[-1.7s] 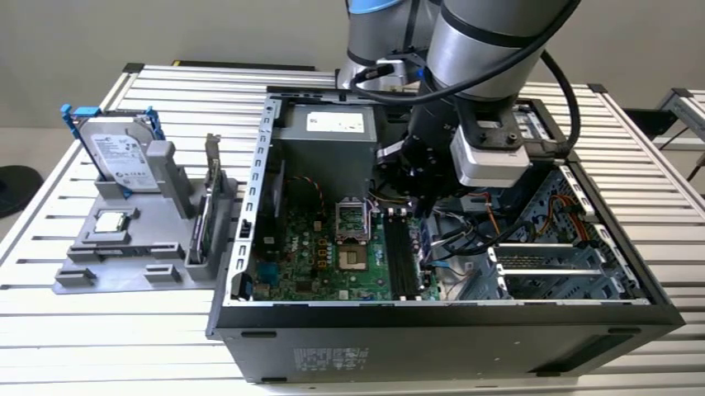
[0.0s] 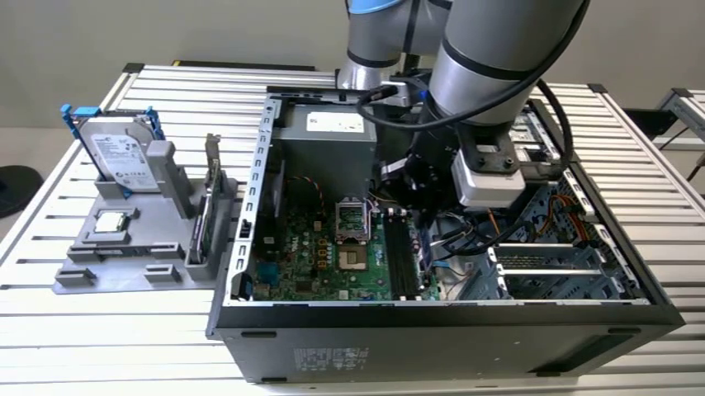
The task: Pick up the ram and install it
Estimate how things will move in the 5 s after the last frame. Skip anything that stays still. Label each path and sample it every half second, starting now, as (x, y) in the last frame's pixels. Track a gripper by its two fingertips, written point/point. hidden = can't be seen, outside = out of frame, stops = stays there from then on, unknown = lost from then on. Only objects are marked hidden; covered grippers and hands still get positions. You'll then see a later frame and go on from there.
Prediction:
RAM stick: (425, 239) (425, 242) (425, 245) (425, 246) (424, 247) (424, 249) (423, 250) stops
gripper: (421, 223)/(421, 223) (421, 226)/(421, 226) (421, 229)/(421, 229) (420, 231)/(420, 231) (420, 231)/(420, 231) (420, 231)/(420, 231) (420, 231)/(420, 231) (419, 234)/(419, 234) (417, 236)/(417, 236) stops

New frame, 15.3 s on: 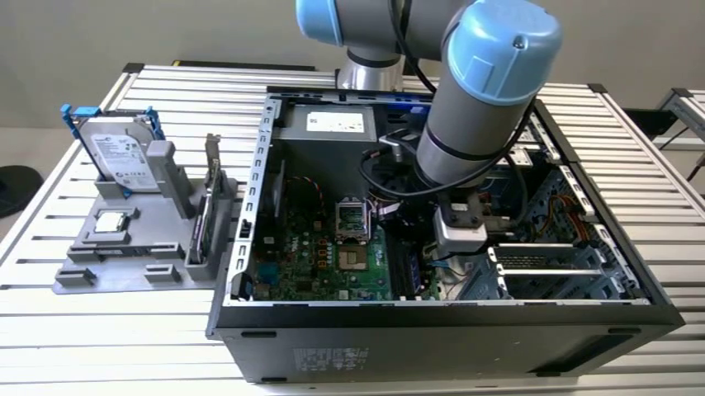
gripper: (412, 251)/(412, 251) (412, 252)/(412, 252) (412, 253)/(412, 253) (412, 253)/(412, 253) (412, 253)/(412, 253) (412, 253)/(412, 253) (412, 253)/(412, 253) (412, 253)/(412, 253) (412, 253)/(412, 253) (384, 248)/(443, 249) (385, 243)/(445, 244)

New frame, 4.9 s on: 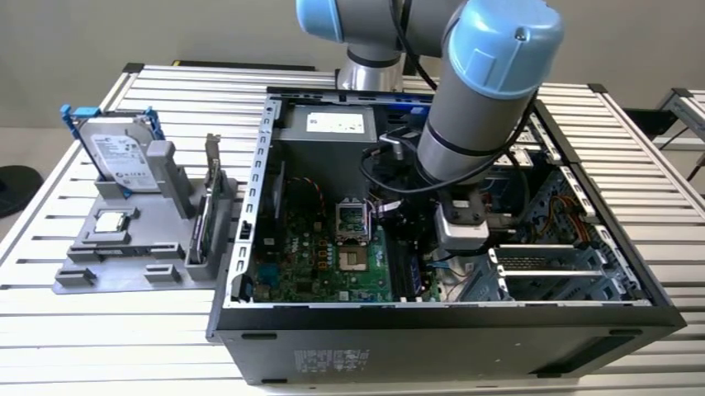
gripper: (385, 245)/(445, 246) (387, 237)/(448, 238) (389, 230)/(452, 232) (418, 236)/(418, 236) stops

